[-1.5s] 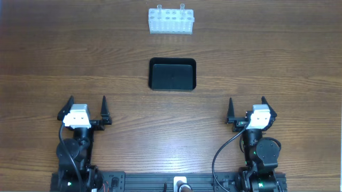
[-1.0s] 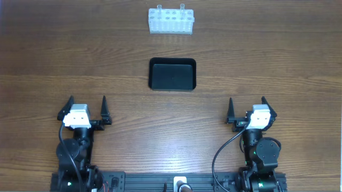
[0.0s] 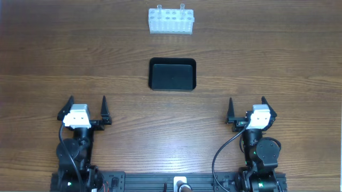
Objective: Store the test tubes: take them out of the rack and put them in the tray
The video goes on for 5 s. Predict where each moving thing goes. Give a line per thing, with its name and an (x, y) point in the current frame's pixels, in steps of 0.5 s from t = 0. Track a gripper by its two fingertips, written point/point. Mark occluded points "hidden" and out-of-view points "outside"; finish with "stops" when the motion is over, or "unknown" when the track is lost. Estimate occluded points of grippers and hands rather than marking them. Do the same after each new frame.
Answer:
left gripper: (72, 96)/(104, 96) (71, 94)/(103, 94) (69, 92)/(103, 92) (68, 80)/(104, 83) (105, 47)/(139, 53) (131, 28)/(162, 30) (144, 16)/(171, 17) (149, 12)/(174, 12) (151, 9)/(175, 9) (150, 6)/(172, 6) (151, 10)/(172, 10)

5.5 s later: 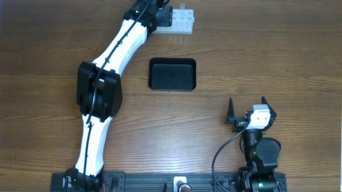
clear test tube: (160, 22) (160, 22) (160, 22) (161, 22) (161, 20) (161, 17) (159, 19) (153, 28) (151, 59) (155, 71) (157, 73)
left gripper: (154, 12)/(167, 12) (158, 12)/(164, 12) (158, 12)/(163, 12) (159, 12)/(163, 12) (159, 11)/(163, 11) (159, 7)/(163, 7) (156, 8)/(161, 8) (150, 17)/(155, 17) (148, 48)/(153, 48) (152, 61)/(157, 61) (154, 63)/(159, 63)

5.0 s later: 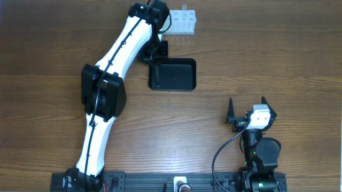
left gripper: (154, 63)/(159, 63) (155, 65)/(159, 65) (155, 66)/(161, 66) (154, 62)/(171, 62) (157, 41)/(180, 42) (157, 14)/(182, 15) (154, 6)/(178, 7) (152, 4)/(176, 4) (152, 5)/(176, 5) (154, 6)/(174, 6) (160, 7)/(166, 7)

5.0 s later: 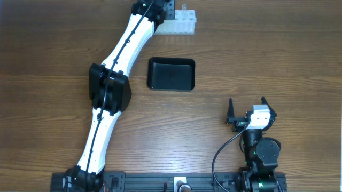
clear test tube: hidden hidden hidden (163, 16) (165, 13) hidden (157, 36) (161, 61) (161, 71) (158, 74) (158, 74)
left gripper: (160, 7)/(166, 7) (161, 7)/(166, 7) (161, 6)/(166, 6) (161, 5)/(166, 5) (164, 2)/(168, 2) outside (154, 25)/(159, 25) (158, 51)/(163, 51) (158, 60)/(163, 60) (155, 63)/(159, 63) (156, 64)/(160, 64)

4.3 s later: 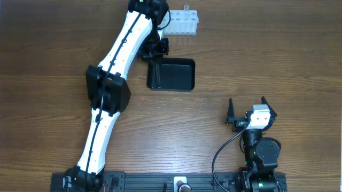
left gripper: (154, 63)/(159, 63) (155, 64)/(160, 64) (156, 64)/(160, 64) (156, 65)/(161, 65) (153, 65)/(167, 65) (147, 50)/(171, 51) (129, 42)/(156, 43) (107, 37)/(137, 38) (84, 31)/(117, 34) (64, 64)/(93, 63) (57, 84)/(84, 82)

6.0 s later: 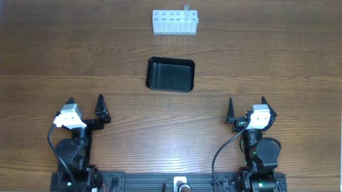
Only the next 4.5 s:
right gripper: (231, 98)/(263, 97) (231, 98)/(263, 97) (231, 98)/(263, 97) (231, 98)/(263, 97) (228, 99)/(260, 97) (241, 101)/(277, 101) (242, 68)/(278, 64) (213, 30)/(246, 27) (192, 5)/(220, 3) (180, 4)/(204, 3)

